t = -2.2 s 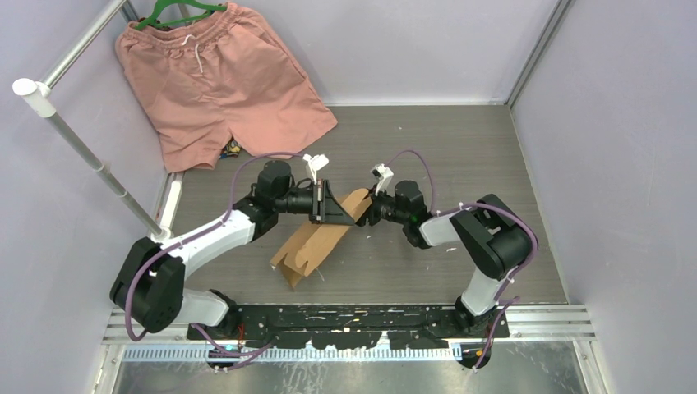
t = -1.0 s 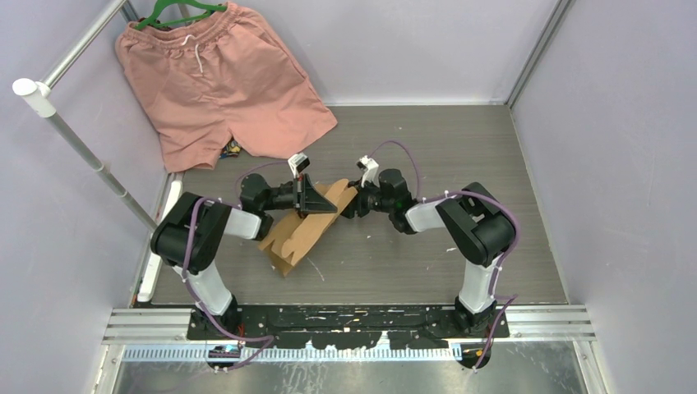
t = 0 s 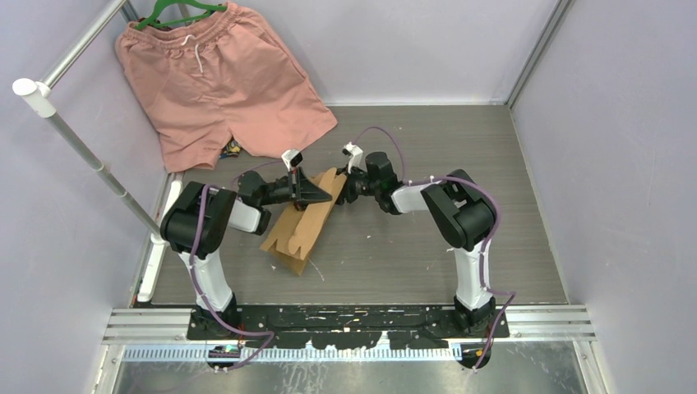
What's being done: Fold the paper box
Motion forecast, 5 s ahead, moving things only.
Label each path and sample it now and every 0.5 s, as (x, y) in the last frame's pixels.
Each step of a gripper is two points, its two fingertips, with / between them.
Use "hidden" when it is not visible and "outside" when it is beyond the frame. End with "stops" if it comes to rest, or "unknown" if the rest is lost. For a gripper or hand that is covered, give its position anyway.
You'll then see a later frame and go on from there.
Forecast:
brown cardboard box: (305, 221) (305, 220) (303, 222) (304, 227) (313, 227) (316, 220) (316, 213) (317, 209) (319, 205) stops
robot's left gripper: (333, 199)/(332, 197) (332, 196)/(332, 194) (334, 189)/(333, 186) (333, 172)/(332, 168) (324, 168)/(323, 164) (324, 170)/(323, 167) (330, 179)/(329, 176) (337, 179)/(336, 176) (341, 181)/(340, 177) (342, 178)/(341, 174) (329, 165)/(328, 161)
robot's right gripper: (320, 198)/(326, 195) (319, 197)/(322, 195) (329, 200)/(333, 198) (343, 223)/(347, 221) (358, 230)/(361, 229) (356, 230)/(364, 229) (361, 224)/(363, 224) (362, 221)/(370, 219) (359, 216)/(365, 215) (363, 212)/(365, 212) (365, 212)/(367, 211)

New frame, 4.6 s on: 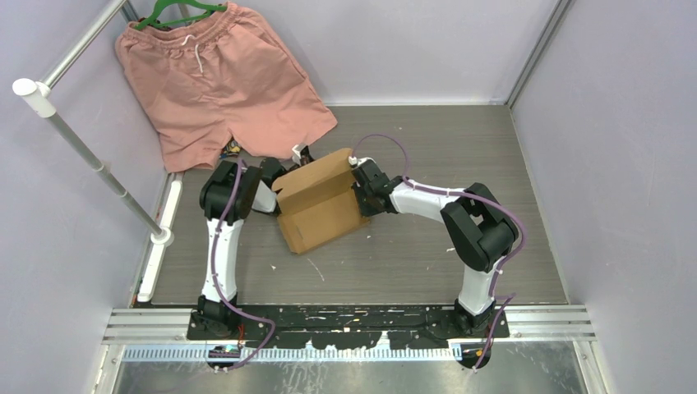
robot's left gripper: (341, 178)/(341, 174) (320, 159)/(319, 155) (303, 156)/(307, 151) (285, 186)/(299, 182) (315, 215)/(324, 217) (315, 221)/(325, 223) (316, 218)/(325, 220) (321, 219)/(329, 221) (325, 219)/(332, 222) stops

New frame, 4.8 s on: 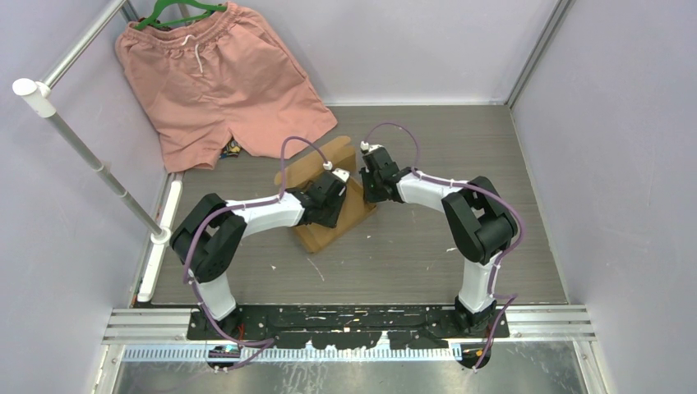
brown cardboard box: (327, 195) (330, 191) (334, 188) (339, 185) (342, 183) (343, 183) (344, 180) stops
robot's left gripper: (328, 219)/(335, 222) (329, 218)/(336, 220) (338, 215)/(348, 219) (349, 212)/(357, 215) (353, 210)/(362, 213) (356, 209)/(365, 212) (351, 206)/(361, 209) (345, 204)/(357, 208) (330, 200)/(346, 205) (333, 200)/(343, 203) (336, 199)/(344, 201)
robot's right gripper: (365, 198)/(368, 198) (368, 198)/(370, 198) (372, 201)/(375, 200) (375, 198)/(383, 197) (375, 195)/(385, 194) (381, 187)/(383, 187) (383, 191)/(384, 191) (385, 200)/(386, 200) (386, 203)/(388, 203) (385, 204)/(389, 203) (380, 193)/(388, 192)

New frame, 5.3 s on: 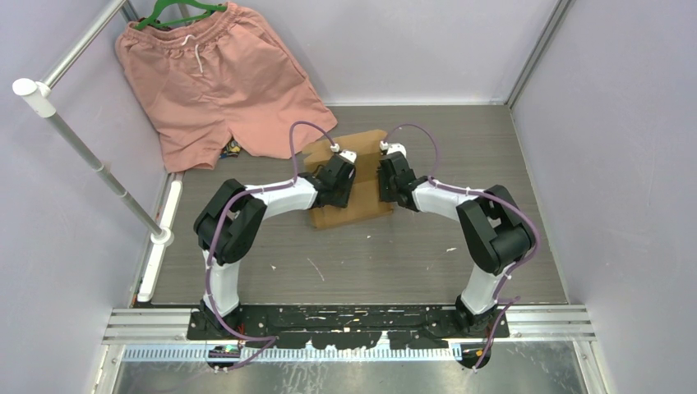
robot's left gripper: (336, 198)/(344, 201) (337, 198)/(345, 200) (339, 197)/(347, 200) (340, 197)/(349, 200) (338, 201)/(349, 205) (334, 205)/(346, 210) (335, 206)/(347, 210) (335, 206)/(346, 210) (338, 199)/(351, 204) (325, 179)/(337, 182) (295, 207)/(308, 207)
robot's right gripper: (382, 193)/(389, 193) (386, 191)/(390, 190) (389, 189)/(392, 188) (389, 188)/(393, 187) (387, 189)/(396, 188) (389, 181)/(407, 181) (387, 185)/(400, 184) (383, 179)/(392, 178) (396, 174)/(412, 174) (380, 180)/(391, 179) (352, 174)/(365, 170)

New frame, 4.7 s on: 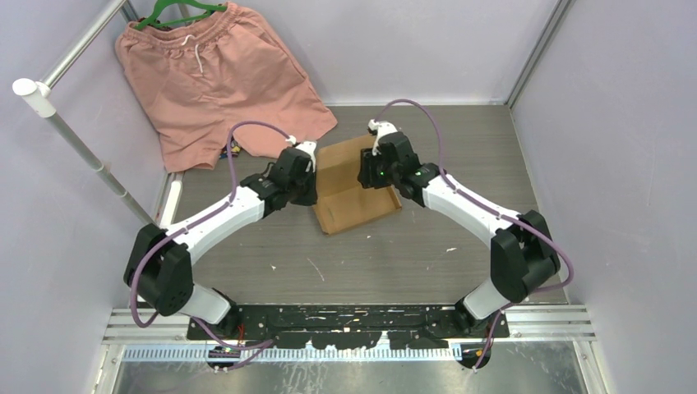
robot's left gripper: (314, 195)/(316, 195) (288, 208)/(307, 207) (290, 216)/(308, 212) (299, 220)/(316, 215) (300, 223)/(312, 219) (301, 204)/(314, 200) (313, 215)/(324, 213) (306, 217)/(314, 216) (313, 189)/(316, 188) (318, 208)/(319, 208) (310, 209)/(311, 209)
robot's right gripper: (359, 178)/(371, 175) (350, 170)/(364, 165) (353, 135)/(377, 132) (371, 167)/(381, 166) (342, 193)/(351, 191) (359, 207)/(367, 206) (362, 214)/(370, 213) (359, 212)/(367, 211) (358, 213)/(366, 213) (353, 209)/(361, 209) (328, 174)/(336, 173)

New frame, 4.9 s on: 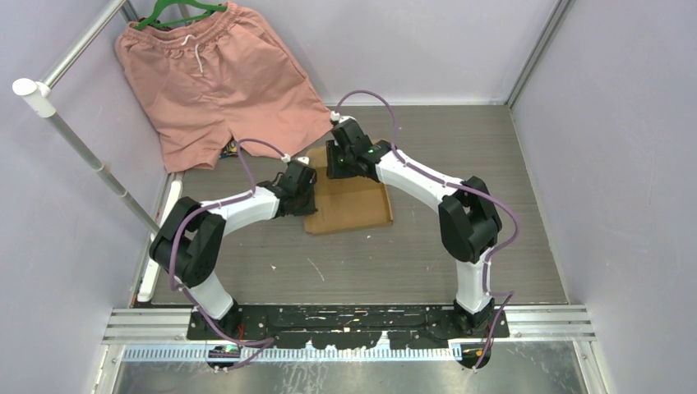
brown cardboard box: (347, 189) (342, 184) (337, 185) (336, 185) (331, 181) (341, 190) (355, 186) stops
robot's left gripper: (311, 210)/(312, 210) (303, 209)/(304, 208) (297, 208)/(302, 207) (295, 197)/(302, 196) (291, 191)/(298, 189) (291, 192)/(298, 190) (299, 196)/(306, 194) (308, 172)/(313, 171) (309, 180)/(314, 179) (312, 177)/(317, 176) (313, 176)/(317, 175)
robot's right gripper: (329, 174)/(338, 173) (340, 178)/(349, 177) (365, 146)/(384, 145) (360, 147)/(374, 142) (361, 150)/(364, 149) (382, 170)/(386, 168) (389, 180)/(407, 173) (348, 147)/(366, 137) (326, 157)/(339, 151) (323, 157)/(334, 151) (332, 158)/(341, 153)

